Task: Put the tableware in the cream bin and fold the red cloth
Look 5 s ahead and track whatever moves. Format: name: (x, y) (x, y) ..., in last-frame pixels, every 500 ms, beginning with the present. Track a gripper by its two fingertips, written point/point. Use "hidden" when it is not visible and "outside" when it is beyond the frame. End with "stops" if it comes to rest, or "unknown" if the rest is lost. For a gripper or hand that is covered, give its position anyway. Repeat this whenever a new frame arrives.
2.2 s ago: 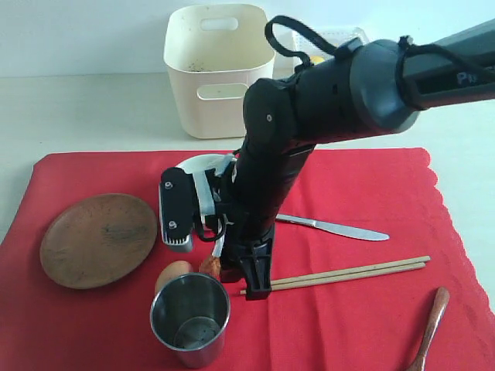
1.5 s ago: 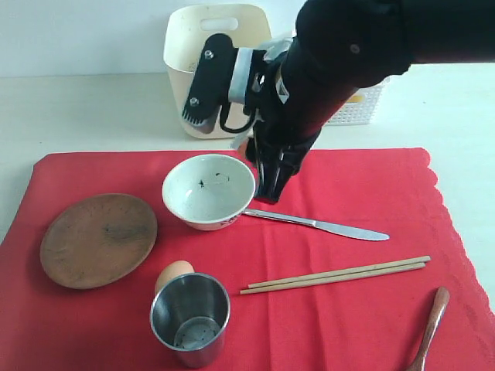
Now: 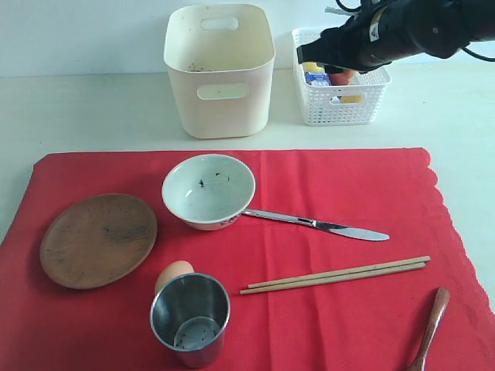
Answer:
orange fried food piece: (343, 77) (350, 60) (344, 76) (343, 80) (343, 80) (343, 80) (343, 80) hidden (343, 80) (343, 80) hidden
brown egg: (174, 279) (174, 279) (174, 279) (174, 279) (174, 279) (174, 279) (174, 279) (174, 279) (174, 279) hidden (138, 200)
robot's right gripper: (318, 58)/(350, 53) (332, 41)/(361, 39) (326, 66)/(355, 63) (329, 42)/(375, 38) (374, 8)/(431, 8) (327, 28)/(390, 19) (202, 150)/(260, 127) (143, 261)/(196, 218) (141, 298)/(191, 254) (149, 298)/(188, 263) (107, 237)/(154, 203)

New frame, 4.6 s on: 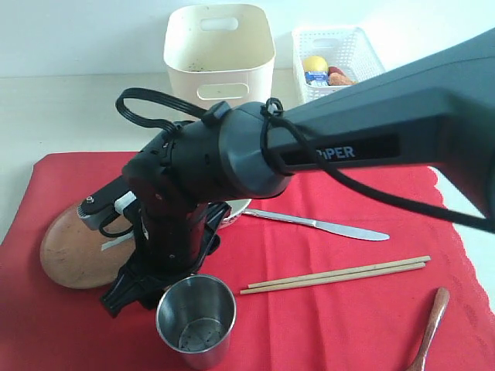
brown egg: hidden (138, 200) (219, 82) (289, 16) (326, 43) (324, 66) (323, 79) (323, 79) (323, 79) hidden hidden
robot's right gripper: (149, 298)/(188, 263) (100, 214)/(148, 181) (189, 76)/(234, 62) (268, 4)/outside (307, 31)/(343, 33) (304, 44)/(343, 48) (307, 16)/(356, 23) (314, 11)/(371, 17) (240, 68)/(297, 62) (214, 153)/(266, 141) (205, 200)/(253, 188)

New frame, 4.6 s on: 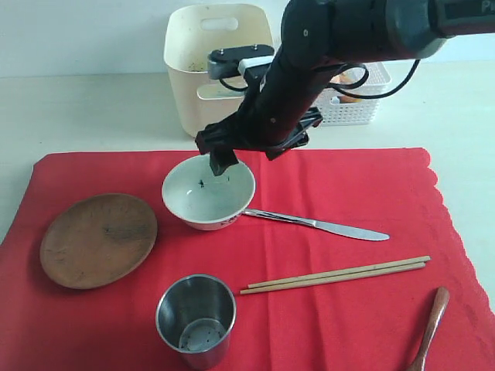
white ceramic bowl: (209, 192) (209, 192) (209, 192) (207, 192) (200, 195) (194, 198) (196, 172) (198, 80) (202, 24) (218, 46) (233, 68)
robot's right gripper: (215, 168)/(266, 155) (203, 201)/(252, 189) (202, 199)/(250, 186) (202, 198)/(250, 185) (209, 194)/(243, 185) (220, 191)/(233, 188) (229, 175)/(232, 174) (242, 42)/(246, 42) (235, 12)/(238, 13) (232, 23)/(246, 28) (219, 22)/(255, 33)

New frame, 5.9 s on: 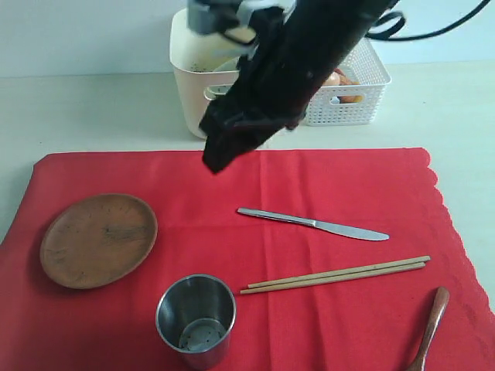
white ceramic bowl: (240, 77) (240, 77) (240, 77) (240, 77) (240, 77) (240, 77) (240, 77) (240, 77) (216, 74) stops
steel cup: (196, 322) (196, 322) (196, 322) (177, 280) (177, 203) (212, 86) (235, 22) (238, 40) (218, 80) (219, 82) (223, 81)
robot's right gripper: (210, 162)/(246, 143) (180, 271)/(206, 224) (196, 318)/(214, 269) (196, 288)/(197, 285) (178, 151)/(180, 148) (229, 9)/(232, 8) (257, 25)/(259, 24) (257, 43)/(260, 43) (242, 30)/(275, 28) (244, 27)/(263, 15) (345, 184)/(346, 184)

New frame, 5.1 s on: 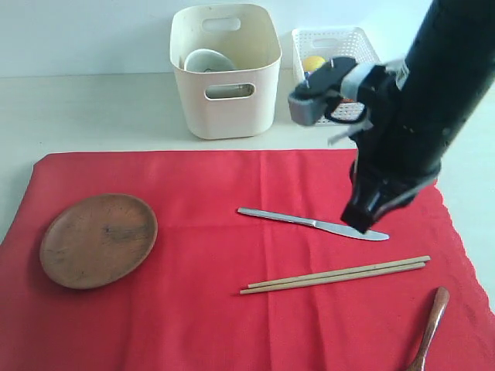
dark wooden spoon: (425, 343) (425, 343) (425, 343) (425, 343) (398, 333) (352, 255) (299, 63) (272, 23) (246, 26) (225, 70) (215, 77)
robot's right gripper: (356, 216)/(356, 216) (448, 346)/(448, 345) (441, 330)/(431, 273) (453, 351)/(421, 301) (428, 343)/(407, 309) (391, 270)/(389, 258) (321, 109)/(328, 100) (264, 26)/(272, 19) (225, 13)/(233, 8) (220, 20)/(254, 11) outside

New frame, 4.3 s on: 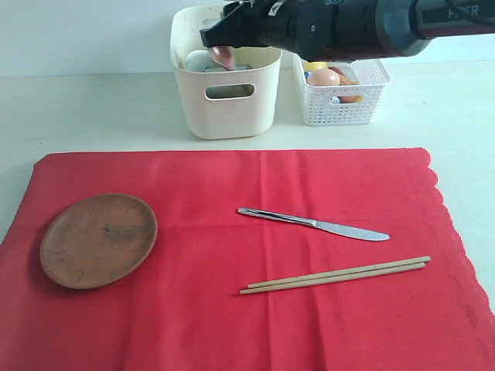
dark wooden spoon: (230, 67) (219, 75) (210, 80) stops
steel table knife: (313, 223) (313, 223) (313, 223) (313, 223) (313, 223) (314, 223) (317, 222) (311, 192) (286, 117) (260, 55) (239, 15)
robot's right gripper: (224, 20)/(249, 12) (217, 1)/outside (249, 8)/outside (294, 140)/(323, 115) (292, 209)/(316, 185) (299, 229)/(317, 204) (307, 221)/(311, 214) (304, 205)/(308, 199) (277, 115)/(283, 109) outside outside

